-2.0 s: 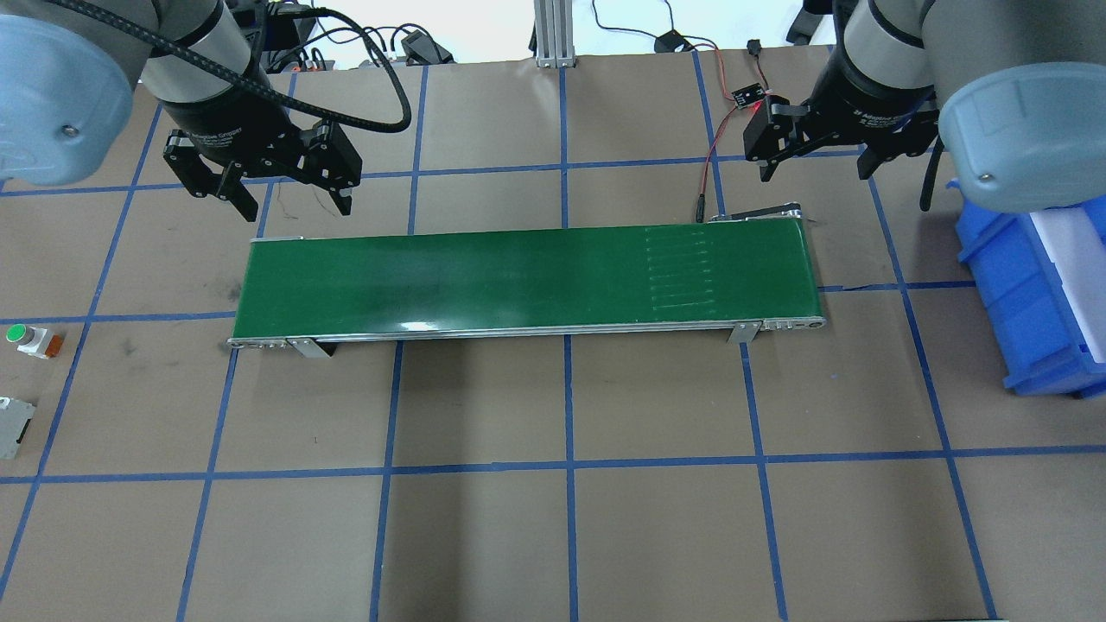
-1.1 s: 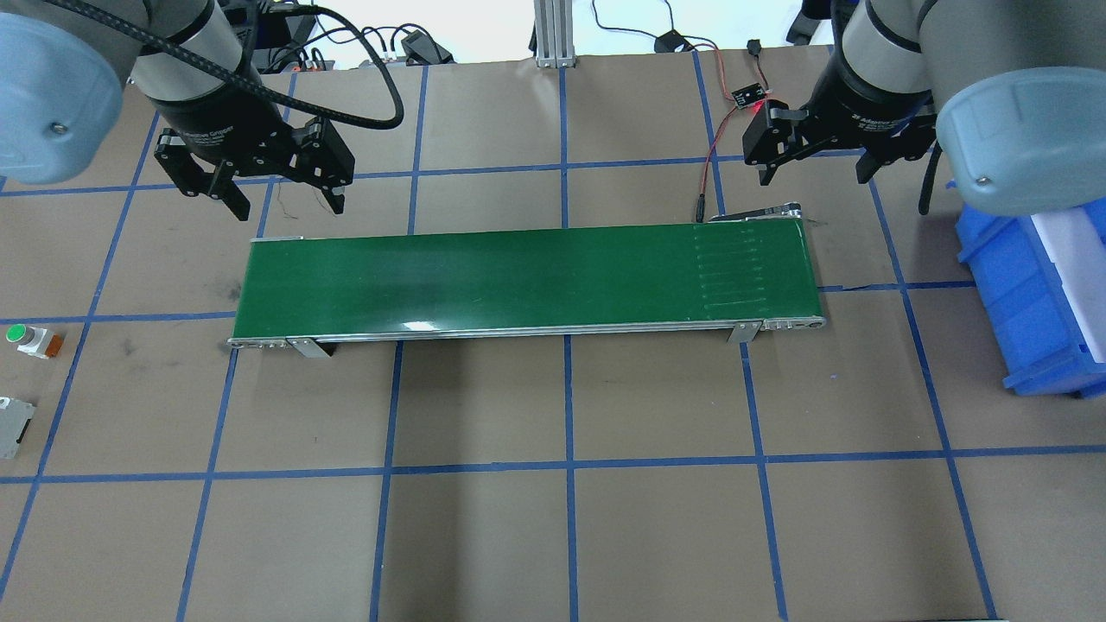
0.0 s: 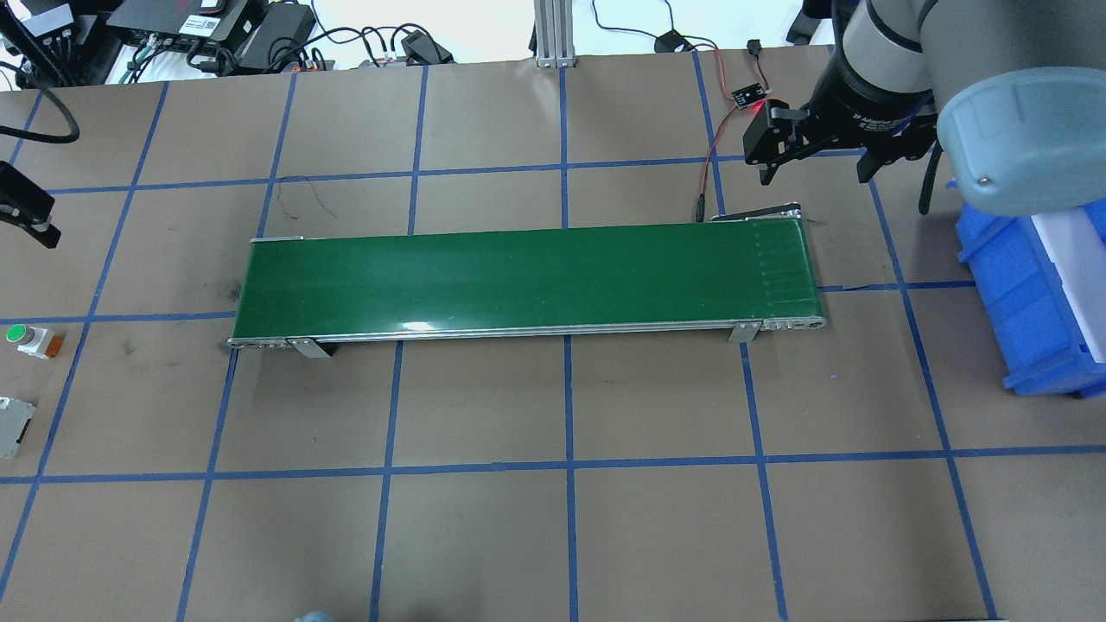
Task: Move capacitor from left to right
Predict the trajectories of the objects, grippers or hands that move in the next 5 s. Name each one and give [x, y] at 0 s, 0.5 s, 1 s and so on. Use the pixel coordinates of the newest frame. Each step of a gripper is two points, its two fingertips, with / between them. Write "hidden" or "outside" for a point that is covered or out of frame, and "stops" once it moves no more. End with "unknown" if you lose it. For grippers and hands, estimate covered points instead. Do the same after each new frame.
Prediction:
robot's left gripper: outside/[53, 242] outside outside outside outside outside outside outside stops

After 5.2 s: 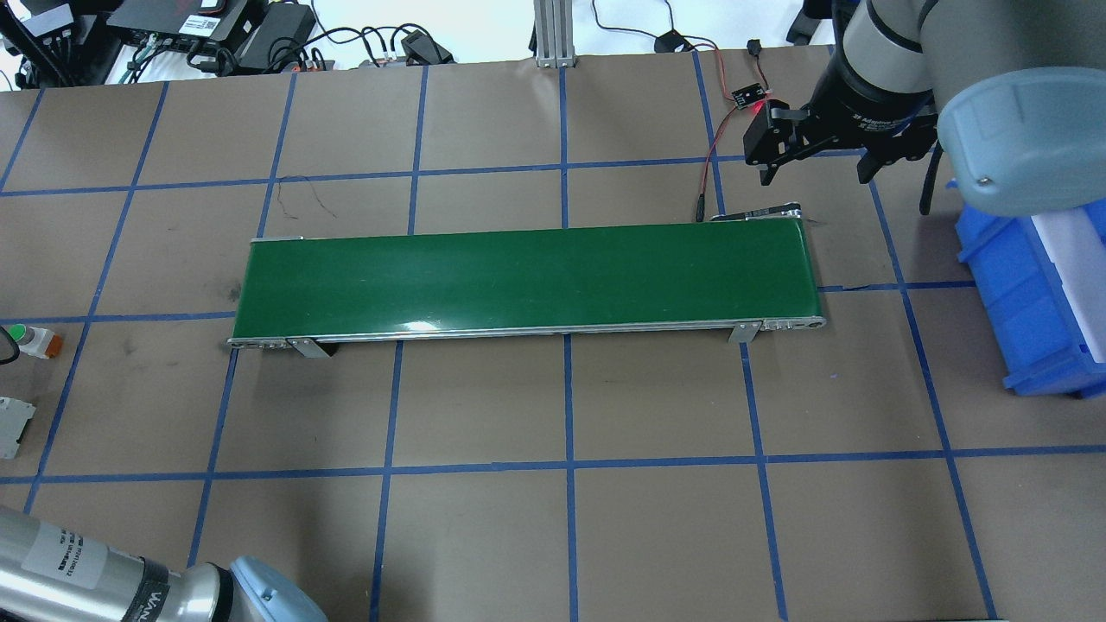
black cylindrical capacitor: hidden hidden hidden hidden hidden [73, 233] [172, 234] [260, 247] [282, 256] [293, 262] [300, 263]
robot's left gripper: outside outside outside outside outside [68, 233]/[97, 231] [184, 223]/[211, 221] [260, 249]/[285, 248] [275, 266]/[298, 268] [287, 264]/[309, 266] [289, 265]/[311, 267]

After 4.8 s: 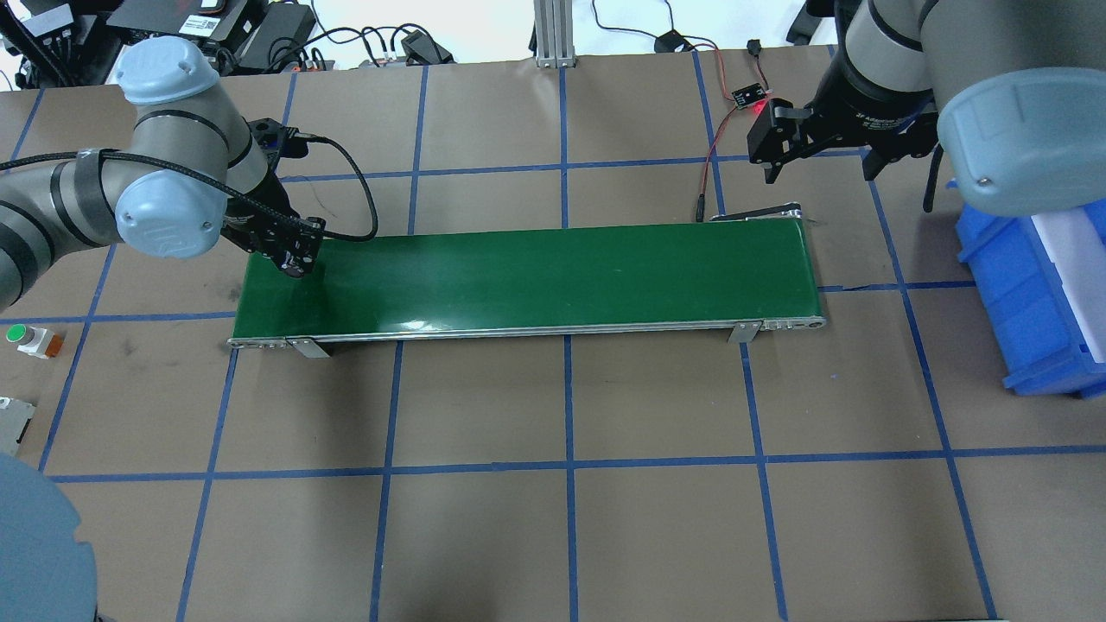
black cylindrical capacitor: [296, 263] [307, 263] [339, 262] [366, 260] [394, 259] [421, 258] [449, 256] [477, 254] [505, 253] [531, 252] [557, 251]
robot's left gripper: [289, 265]/[310, 267] [293, 262]/[318, 263] [269, 248]/[331, 249] [206, 152]/[280, 149] [155, 140]/[238, 142] [163, 146]/[246, 149] [201, 166]/[279, 168] [215, 168]/[291, 167] [209, 167]/[286, 166] [208, 171]/[286, 169] [189, 176]/[269, 177]
robot's right gripper: [772, 174]/[863, 172] [772, 174]/[863, 172] [772, 174]/[863, 172] [772, 174]/[863, 172] [771, 176]/[862, 174] [770, 179]/[858, 175] [762, 182]/[847, 178] [730, 180]/[807, 179] [696, 193]/[766, 196] [686, 206]/[751, 211] [682, 212]/[744, 222]

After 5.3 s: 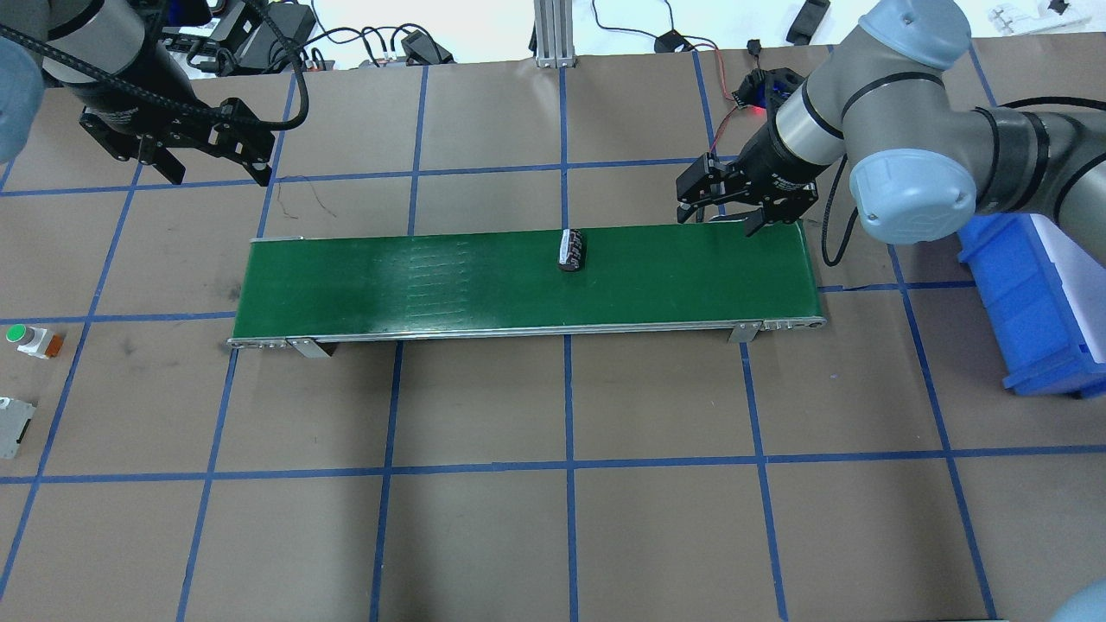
black cylindrical capacitor: [570, 251] [598, 249] [625, 247] [652, 246] [679, 245] [706, 245] [732, 245] [741, 244] [766, 221] [818, 185] hidden
robot's right gripper: [682, 215]/[743, 228] [712, 223]/[772, 239] [716, 227]/[775, 244] [713, 226]/[770, 243] [712, 230]/[768, 247] [714, 233]/[765, 248] [715, 238]/[763, 252] [725, 248]/[752, 255] [736, 244]/[756, 248] [807, 194]/[830, 194] [974, 182]/[1001, 177]

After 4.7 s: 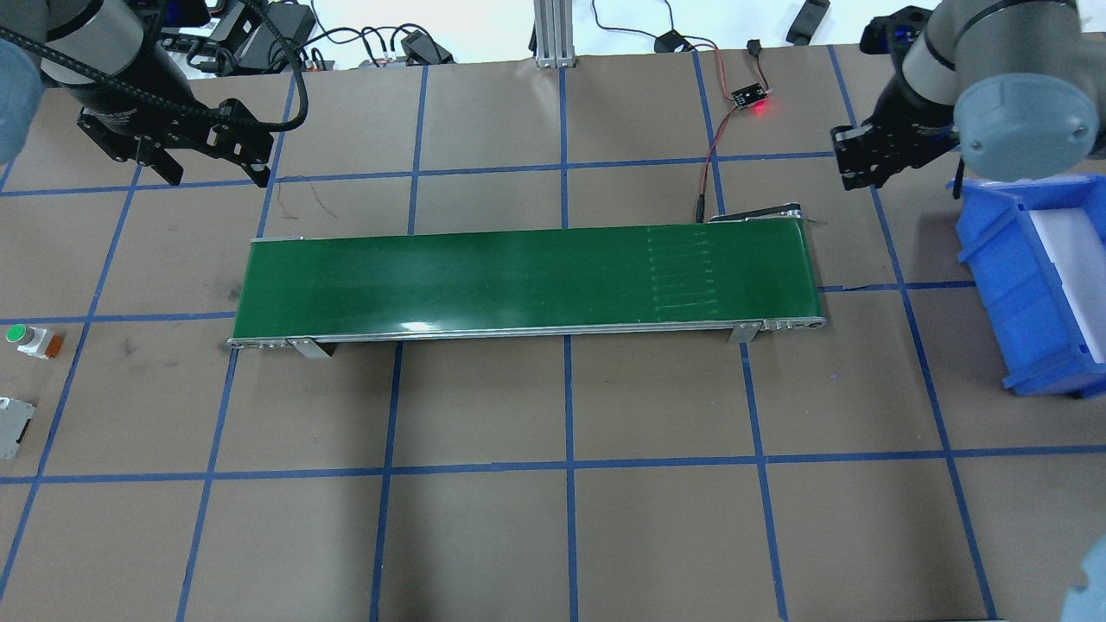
black cylindrical capacitor: [855, 171] hidden hidden hidden [1066, 266] stops
robot's right gripper: [847, 182]/[872, 181] [1046, 190]/[1074, 184] outside [1099, 269]/outside [1062, 284]/[1081, 279] [1070, 263]/[1094, 256] outside outside [1022, 129]/outside [861, 129]/[957, 130] [741, 167]/[832, 168]

